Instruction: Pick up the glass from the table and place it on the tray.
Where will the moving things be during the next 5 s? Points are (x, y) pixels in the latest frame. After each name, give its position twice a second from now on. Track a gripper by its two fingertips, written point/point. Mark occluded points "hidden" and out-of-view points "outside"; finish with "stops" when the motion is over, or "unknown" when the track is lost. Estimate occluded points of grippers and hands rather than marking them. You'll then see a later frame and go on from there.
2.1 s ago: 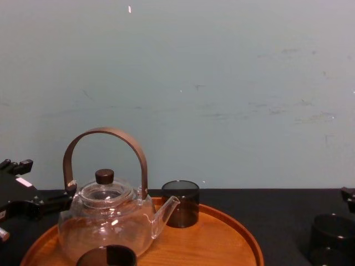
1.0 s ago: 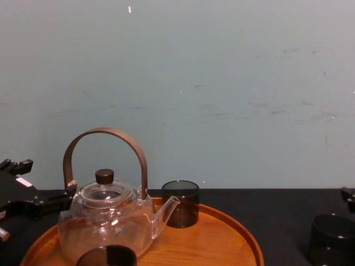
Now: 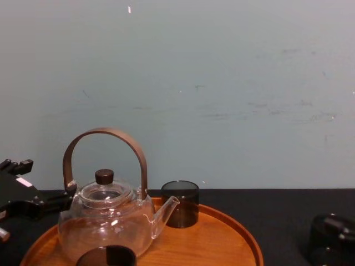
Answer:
smoky gray glass: hidden hidden hidden hidden hidden hidden hidden (321, 265) (320, 265) (318, 265) (312, 262)
right gripper: (328, 224)/(354, 209) outside outside outside outside outside outside outside outside outside (287, 265)/(324, 258)

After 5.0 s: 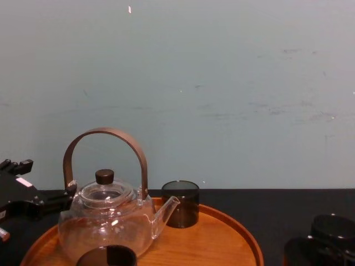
smoky gray glass: (312, 262) (283, 240) (259, 241) (236, 241) (215, 247) (204, 254) (201, 257) (198, 259) stops
right gripper: (287, 265)/(324, 258) (256, 250)/(293, 226) (233, 251)/(269, 226) (210, 251)/(246, 226) (190, 258)/(225, 231) (181, 265)/(215, 242) (178, 265)/(214, 246) (178, 265)/(217, 246) (202, 265)/(242, 252) (248, 265)/(287, 260) (294, 265)/(332, 257)

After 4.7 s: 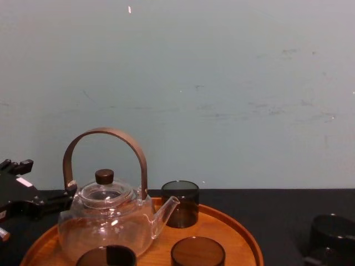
right gripper: (269, 265)/(308, 263) (311, 265)/(348, 253) (340, 243)/(354, 223) (326, 245)/(354, 224) (317, 242)/(349, 225) (308, 240)/(344, 227) stops

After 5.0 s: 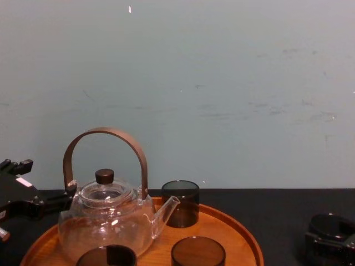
smoky gray glass: (331, 242) (330, 240) (328, 239) (318, 226) (297, 211) (274, 206) (259, 207) (245, 208) (233, 212) (223, 217) (220, 224)
right gripper: (309, 239)/(342, 227) (308, 238)/(341, 226) (306, 236)/(340, 224) (296, 222)/(329, 210) (274, 206)/(308, 194) (253, 202)/(285, 189) (239, 203)/(269, 189) (225, 206)/(254, 191) (213, 211)/(242, 195) (204, 216)/(233, 200) (202, 223)/(231, 206)

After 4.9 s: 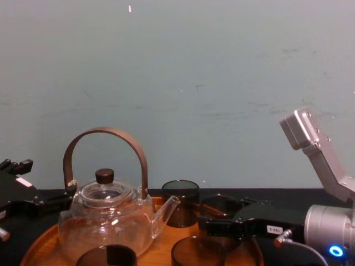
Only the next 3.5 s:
right gripper: (201, 222)/(230, 206) (205, 225)/(234, 209) (208, 228)/(239, 212) (220, 231)/(253, 214) (250, 221)/(285, 204) (297, 206)/(334, 191) (327, 197)/(353, 183) (330, 196)/(354, 182)

